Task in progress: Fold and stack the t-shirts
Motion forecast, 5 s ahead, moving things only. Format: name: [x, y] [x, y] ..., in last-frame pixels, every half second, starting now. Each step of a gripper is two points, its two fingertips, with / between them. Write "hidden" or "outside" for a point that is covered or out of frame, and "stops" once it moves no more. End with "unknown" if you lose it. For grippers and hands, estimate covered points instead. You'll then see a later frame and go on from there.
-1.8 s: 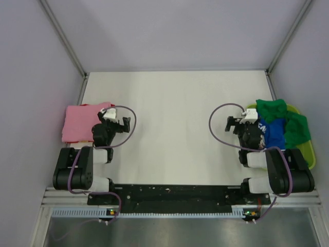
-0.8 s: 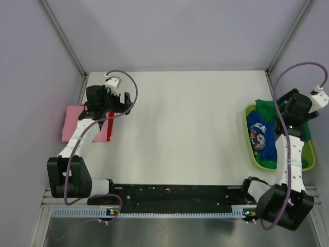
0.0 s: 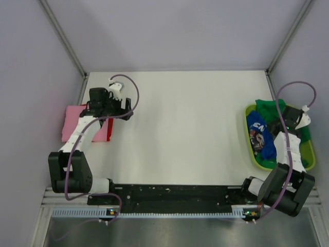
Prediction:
blue printed t-shirt: [265, 135] [258, 105] [203, 93] [164, 131] [158, 152] [158, 152] [158, 153] [164, 144] [171, 131] [170, 129] [169, 129]
robot's left gripper: [119, 108]/[133, 113] [115, 106]/[130, 111] [99, 99]/[116, 103] [91, 97]/[105, 100] [130, 135]/[136, 146] [136, 166]/[137, 179] [135, 172]/[136, 182] [134, 167]/[135, 173] [140, 116]/[146, 128] [130, 127]/[133, 136] [132, 135]/[133, 137]
robot's right gripper: [270, 127]/[271, 128] [272, 68]/[273, 68] [201, 28]/[201, 27] [186, 88]/[186, 88] [208, 99]/[221, 100] [177, 98]/[190, 94] [178, 108]/[181, 107] [183, 102]/[183, 102] [208, 111]/[208, 110] stops

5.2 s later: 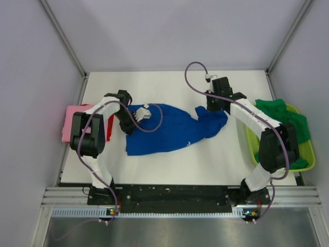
blue printed t-shirt: [169, 129] [176, 110] [169, 118] [164, 104] [172, 57] [177, 94] [175, 132] stops
robot's left gripper: [131, 135]/[131, 135] [109, 102]/[109, 102] [67, 88]/[67, 88] [90, 54]/[90, 54] [80, 21]/[80, 21] [110, 105]/[110, 105] [111, 143]/[111, 143] [111, 138]/[111, 138] [111, 140]/[111, 140] [110, 140]/[110, 140] [108, 127]/[114, 134]
robot's right gripper: [208, 108]/[208, 108] [232, 85]/[233, 85] [257, 85]/[257, 84] [230, 38]/[231, 38] [256, 9]/[257, 9] [224, 132]/[224, 132] [223, 157]/[223, 157] [217, 141]/[217, 140] [218, 132]/[218, 131] [216, 132]/[216, 132] [214, 108]/[228, 100]

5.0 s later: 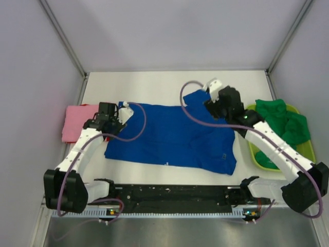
blue printed t-shirt: [175, 134] [175, 134] [176, 134] [176, 139] stops
robot's left gripper: [107, 127]/[114, 134] [113, 154]/[118, 163] [115, 156]/[115, 156] [113, 169]/[113, 169] [117, 139]/[124, 151] [128, 132]/[137, 139] [128, 131]/[137, 139] [127, 132]/[136, 140] [126, 134]/[135, 142] stops
robot's right gripper: [215, 110]/[228, 101] [215, 154]/[227, 159] [225, 168]/[225, 168] [232, 168]/[232, 169] [220, 149]/[232, 155] [193, 144]/[200, 142] [201, 163]/[206, 161] [201, 159]/[209, 157] [201, 150]/[209, 150] [204, 146]/[204, 146] [192, 134]/[193, 134]

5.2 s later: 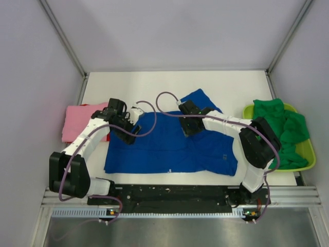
robot's left gripper: [126, 135]/[134, 143] [172, 124]/[175, 130] [194, 132]/[197, 138] [194, 136]/[194, 136] [191, 129]/[191, 129] [185, 121]/[192, 130] [132, 131]/[137, 140] [108, 157]/[115, 163] [102, 159]/[110, 165] [105, 154]/[113, 160] [114, 103]/[123, 109]
robot's right gripper: [186, 135]/[194, 132] [214, 119]/[222, 121] [214, 130]/[220, 131] [218, 132]/[218, 132] [219, 129]/[219, 129] [224, 123]/[233, 126] [217, 158]/[225, 162] [224, 165]/[229, 170] [234, 171]/[235, 171] [234, 163]/[236, 165] [200, 99]/[213, 101]

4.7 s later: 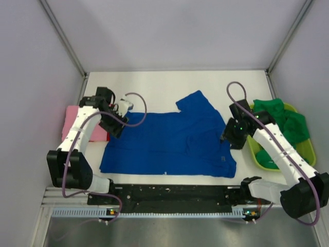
blue printed t-shirt: [173, 141] [173, 141] [173, 141] [173, 141] [173, 141] [172, 144] [170, 150] stops
robot's left gripper: [111, 132]/[119, 138] [116, 101]/[124, 105] [120, 101]/[125, 108] [122, 105]/[127, 112] [123, 109]/[127, 115] [125, 115]/[125, 115] [122, 130]/[122, 130] [119, 136]/[119, 136] [112, 147]/[115, 153] [150, 133]/[151, 139] [197, 159]/[194, 166]
robot's right gripper: [221, 143]/[230, 148] [194, 90]/[206, 89] [195, 92]/[205, 93] [191, 93]/[192, 93] [193, 94]/[193, 94] [200, 103]/[200, 103] [214, 132]/[214, 132] [218, 145]/[219, 145] [220, 154]/[220, 154] [221, 152]/[222, 152] [218, 146]/[219, 146]

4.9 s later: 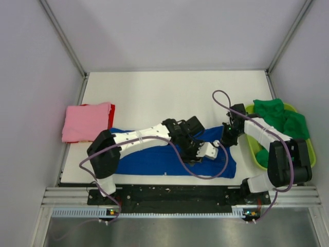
blue printed t-shirt: [170, 152] [170, 152] [170, 152] [170, 152] [170, 153] [170, 153] [171, 137] [171, 134] [170, 130] [175, 128] [177, 128]
robot's left gripper: [195, 157]/[193, 165] [195, 159]/[193, 165] [192, 161]/[192, 161] [186, 159]/[186, 159] [185, 158]/[181, 165] [150, 128]/[151, 130] [126, 139]/[127, 140] [126, 140]/[128, 143] [120, 143]/[122, 145] [140, 158]/[142, 164] [144, 158]/[144, 165]
robot's right gripper: [218, 147]/[219, 147] [217, 145]/[218, 146] [217, 146]/[217, 147] [216, 162]/[217, 163] [216, 157]/[222, 161] [221, 141]/[221, 142] [216, 111]/[216, 111] [220, 100]/[220, 100] [220, 121]/[221, 121] [203, 88]/[206, 89] [191, 111]/[199, 95]

